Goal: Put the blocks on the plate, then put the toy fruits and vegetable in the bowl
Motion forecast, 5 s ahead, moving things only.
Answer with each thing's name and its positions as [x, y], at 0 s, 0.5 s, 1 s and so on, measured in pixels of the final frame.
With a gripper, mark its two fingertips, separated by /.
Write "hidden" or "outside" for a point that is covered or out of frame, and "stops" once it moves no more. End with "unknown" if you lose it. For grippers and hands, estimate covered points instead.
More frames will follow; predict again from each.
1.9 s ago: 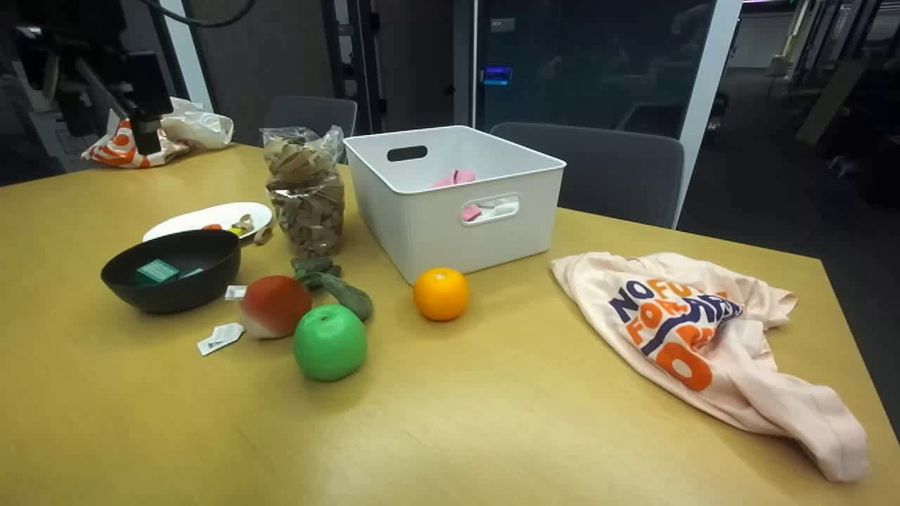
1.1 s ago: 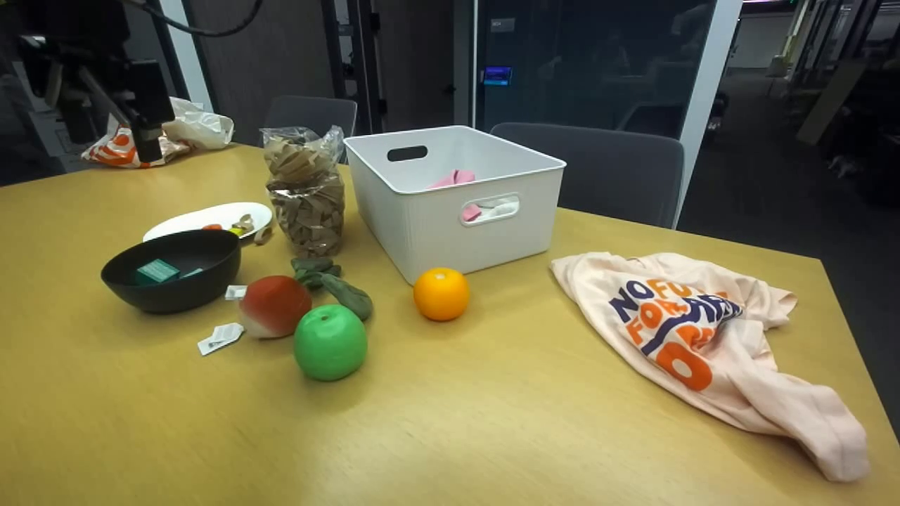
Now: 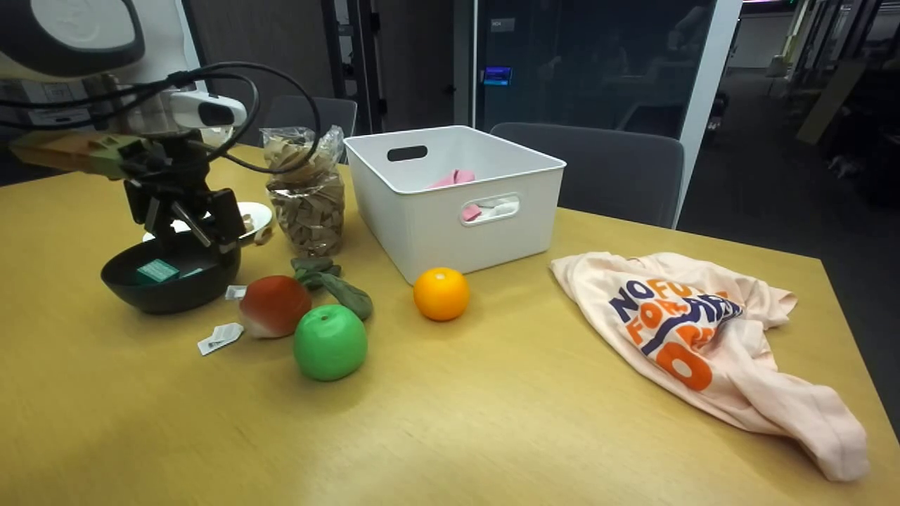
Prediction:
black bowl: [172, 271] [172, 271] [172, 272] [172, 275] [166, 277] [146, 256] [127, 235] [112, 211] [133, 194] [151, 187] [175, 182]
gripper: [226, 266]/[175, 256] [237, 285]/[188, 273] [246, 300]/[199, 287] [236, 306]/[213, 299] [224, 291]/[219, 289] [197, 268]/[192, 266] [178, 252]/[173, 250] [167, 206]/[163, 205] [184, 183]/[180, 184] [195, 169]/[191, 170] [216, 163]/[212, 165]

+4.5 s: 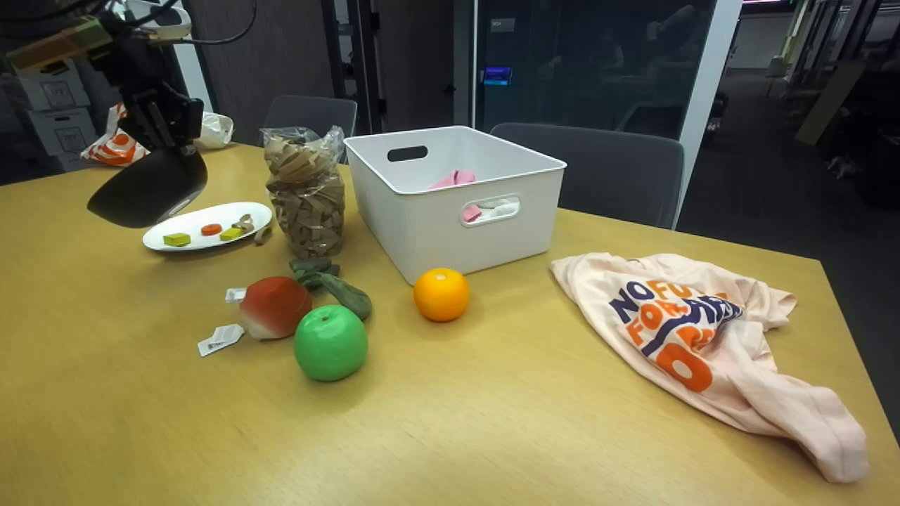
black bowl: [149, 187] [173, 182] [197, 178] [219, 175] [224, 175] [229, 168] [226, 166] [224, 163] [227, 158] [231, 153] [217, 161]
teal block: hidden hidden hidden hidden hidden [218, 197] [214, 201] [212, 215] [214, 223] stops
teal block: hidden hidden hidden hidden hidden hidden hidden [210, 202] [202, 210] [191, 221] [186, 226]
gripper: [194, 170]/[191, 172] [214, 163]/[211, 165] [231, 154]/[228, 156] [236, 143]/[234, 145] [235, 142]/[233, 145] [233, 132]/[232, 135] [224, 130]/[223, 133] [218, 127]/[217, 130] [218, 112]/[218, 115] [230, 107]/[230, 110] [248, 111]/[246, 114]

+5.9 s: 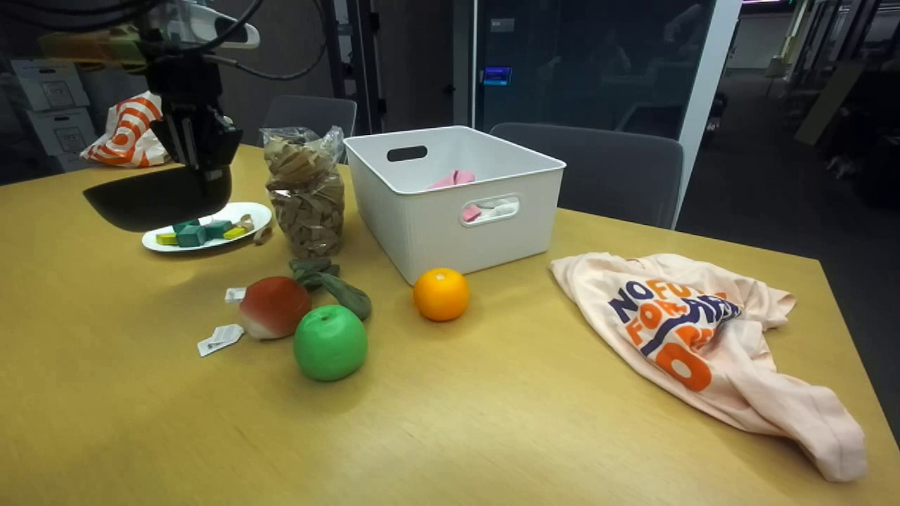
black bowl: [157, 197] [172, 228] [181, 258] [182, 267] stops
red plush radish with green leaves: [291, 301] [291, 301] [291, 301] [291, 301] [291, 301] [291, 301] [292, 303] [292, 284] [291, 242] [210, 184] [143, 157]
gripper: [214, 197]/[209, 196] [224, 232]/[221, 231] [231, 267]/[227, 266] [235, 275]/[213, 264] [281, 262]/[237, 240] [290, 284]/[245, 260] [291, 312]/[245, 293] [281, 317]/[262, 309] [281, 252]/[275, 249] [210, 148]/[203, 146] [121, 154]/[111, 151]

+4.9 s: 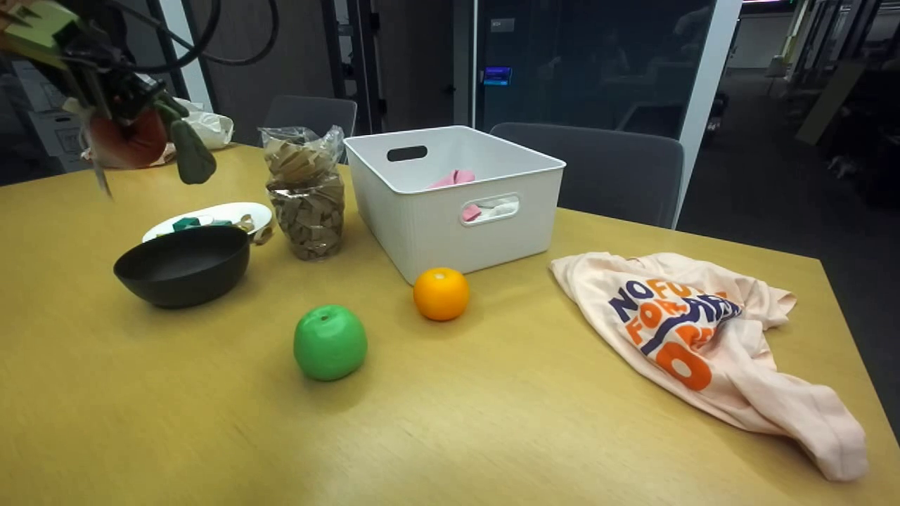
red plush radish with green leaves: [142, 139] [147, 205] [155, 228] [154, 246] [153, 264] stops
gripper: [129, 139]/[120, 135] [134, 205]/[124, 203] [143, 227]/[134, 225] [157, 224]/[116, 218] [192, 213]/[117, 200] [281, 216]/[220, 202] [357, 238]/[306, 225] [415, 267]/[370, 259] [427, 276]/[384, 267] [452, 302]/[409, 292] [452, 305]/[415, 297]

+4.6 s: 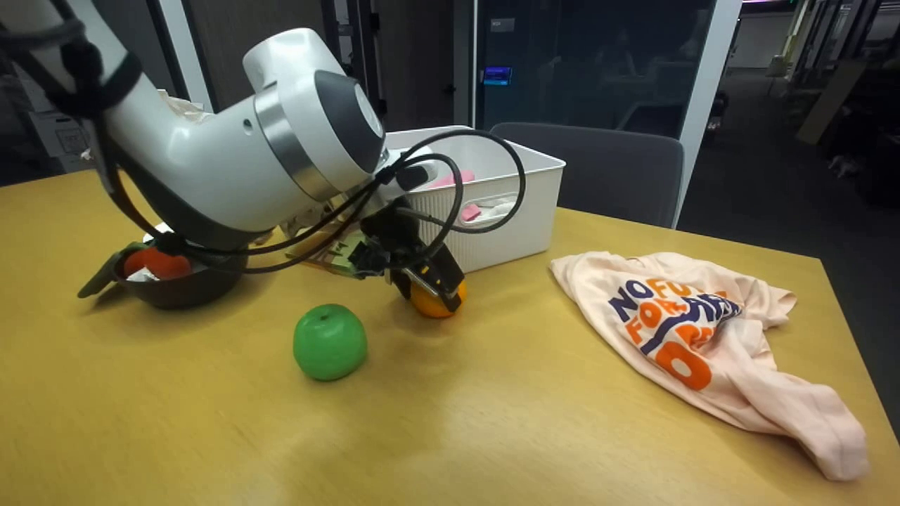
toy orange: [439, 292] [432, 285] [390, 282] [285, 192] [160, 169] [152, 216] [188, 232] [205, 264] stops
gripper: [453, 306]/[411, 296] [452, 304]/[415, 296] [407, 299]/[369, 294] [311, 206]/[267, 211] [195, 186]/[138, 190] [184, 230]/[123, 237] [222, 234]/[159, 243] [227, 207]/[162, 209] [269, 221]/[207, 214] [314, 284]/[263, 270] [335, 323]/[293, 302]

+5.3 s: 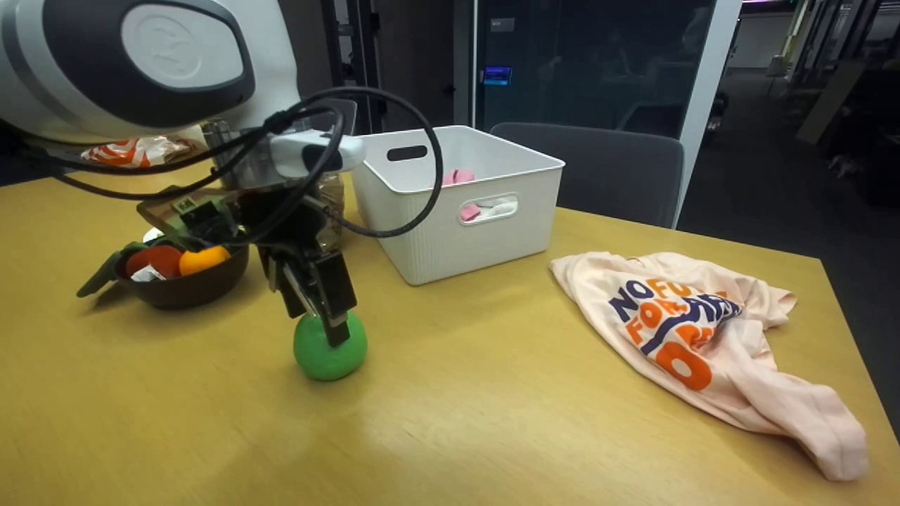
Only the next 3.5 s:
green toy apple: [330, 343] [328, 330] [298, 228] [211, 179] [196, 204] [206, 224] stops
gripper: [340, 340]/[301, 316] [342, 346]/[310, 325] [312, 235]/[276, 228] [219, 173]/[174, 175] [217, 205]/[168, 208] [228, 226]/[179, 228] [226, 213]/[166, 214] [211, 159]/[143, 161]

